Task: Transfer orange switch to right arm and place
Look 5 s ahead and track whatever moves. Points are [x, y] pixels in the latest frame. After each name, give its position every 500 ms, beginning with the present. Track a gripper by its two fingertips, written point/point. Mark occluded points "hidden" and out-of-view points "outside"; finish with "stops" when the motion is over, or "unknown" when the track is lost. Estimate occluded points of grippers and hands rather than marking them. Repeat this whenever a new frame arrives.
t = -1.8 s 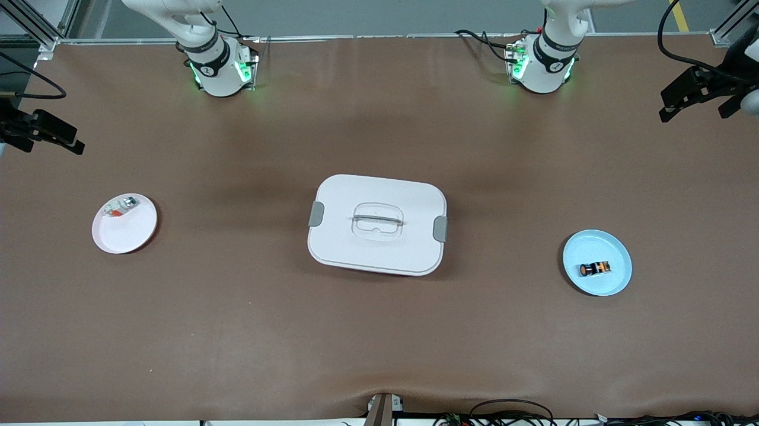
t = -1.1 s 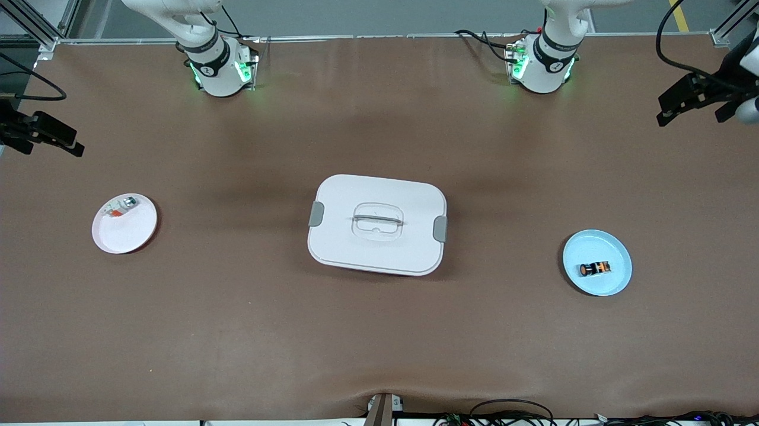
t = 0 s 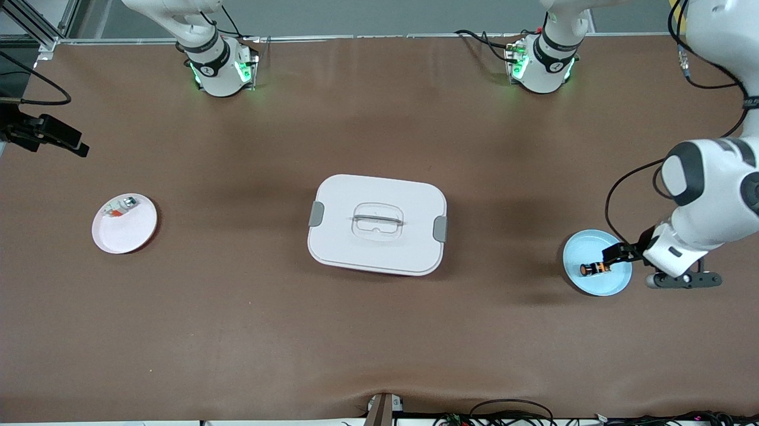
orange and black switch: [595, 269] [595, 269] [595, 269] [595, 269] [595, 269] [595, 269] [594, 265] [585, 248] [577, 232] [526, 211] [425, 186]
robot's left gripper: [608, 262]/[645, 262] [591, 272]/[624, 270] [583, 272]/[615, 271] [583, 271]/[614, 269] [586, 271]/[617, 269] [583, 270]/[613, 268] [585, 270]/[607, 269] [592, 266]/[617, 266] [582, 240]/[611, 244] [520, 219]/[550, 219] [421, 193]/[450, 190]
robot's right gripper: [40, 148]/[85, 152] [44, 148]/[89, 153] [45, 149]/[90, 153] [46, 150]/[91, 154] [46, 150]/[91, 154] [46, 150]/[91, 154] [48, 150]/[93, 154] [48, 151]/[93, 155] [47, 154]/[92, 158] [44, 158]/[89, 162] [47, 175]/[92, 179]

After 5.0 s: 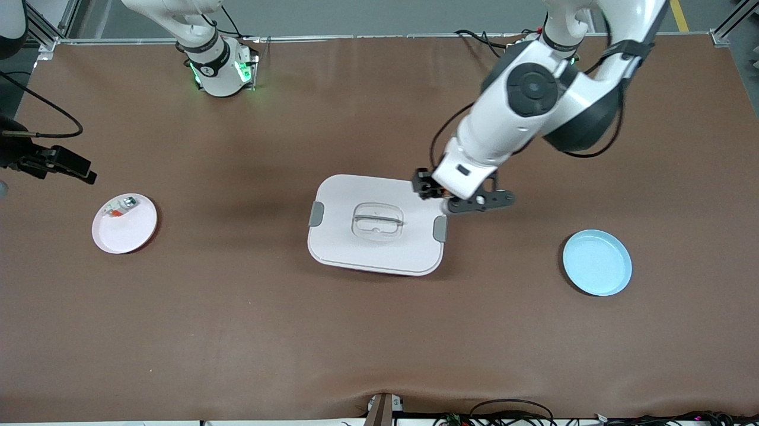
orange and black switch: [426, 186] [372, 179] [318, 172] [302, 166] [298, 166] [301, 174] [301, 173] [301, 171] [301, 169] [301, 169] [292, 177]
robot's left gripper: [423, 193]/[451, 190] [353, 178]/[380, 171] [308, 178]/[329, 161] [291, 176]/[302, 153] [295, 184]/[296, 156] [300, 190]/[297, 161] [299, 190]/[297, 161] [298, 186]/[299, 159] [298, 185]/[300, 158] stops
robot's right gripper: [47, 175]/[92, 179] [45, 176]/[91, 180] [86, 187]/[128, 187] [148, 193]/[183, 187] [220, 185]/[246, 175] [262, 168]/[287, 157] [271, 167]/[296, 156] [287, 174]/[311, 163] [297, 173]/[316, 163] [304, 171]/[315, 165] [299, 175]/[311, 167]

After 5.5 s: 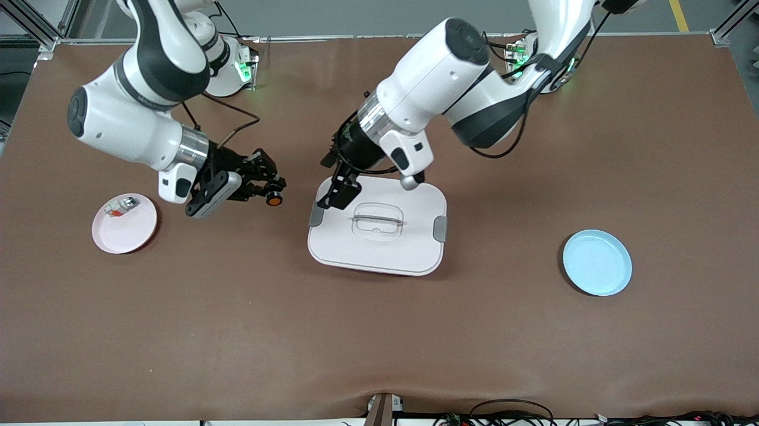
orange and black switch: [272, 194] [219, 208] [155, 216] [105, 218] [99, 222] [115, 228] [123, 231] [126, 230] [130, 230] stops
robot's left gripper: [320, 205]/[323, 167] [387, 218]/[400, 183] [479, 240]/[508, 215] [562, 244]/[600, 228] [616, 233]/[659, 219] [644, 194]/[695, 184] [654, 159]/[709, 153] [648, 145]/[702, 139] [646, 146]/[700, 140] stops
robot's right gripper: [273, 194]/[284, 184] [223, 214]/[233, 201] [146, 224]/[153, 208] [87, 229]/[93, 214] [94, 231]/[99, 218] [111, 236]/[116, 223] [119, 239]/[124, 227] [120, 237]/[125, 225] [125, 236]/[130, 224] [128, 237]/[133, 224] [124, 242]/[134, 215]

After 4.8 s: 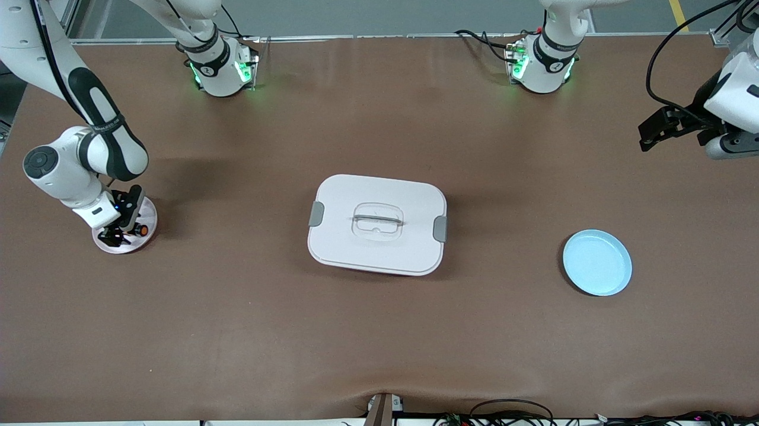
robot's left gripper: [644, 147]/[697, 142] [639, 149]/[691, 144] [640, 151]/[692, 147] [628, 149]/[680, 146] stops
robot's right gripper: [126, 242]/[135, 217] [115, 239]/[127, 209] [111, 216]/[135, 188] [85, 191]/[122, 174] [82, 183]/[125, 176] [51, 175]/[98, 170] [41, 168]/[85, 166] [41, 162]/[86, 160] [40, 154]/[90, 151] [33, 150]/[83, 147] [42, 150]/[89, 148]

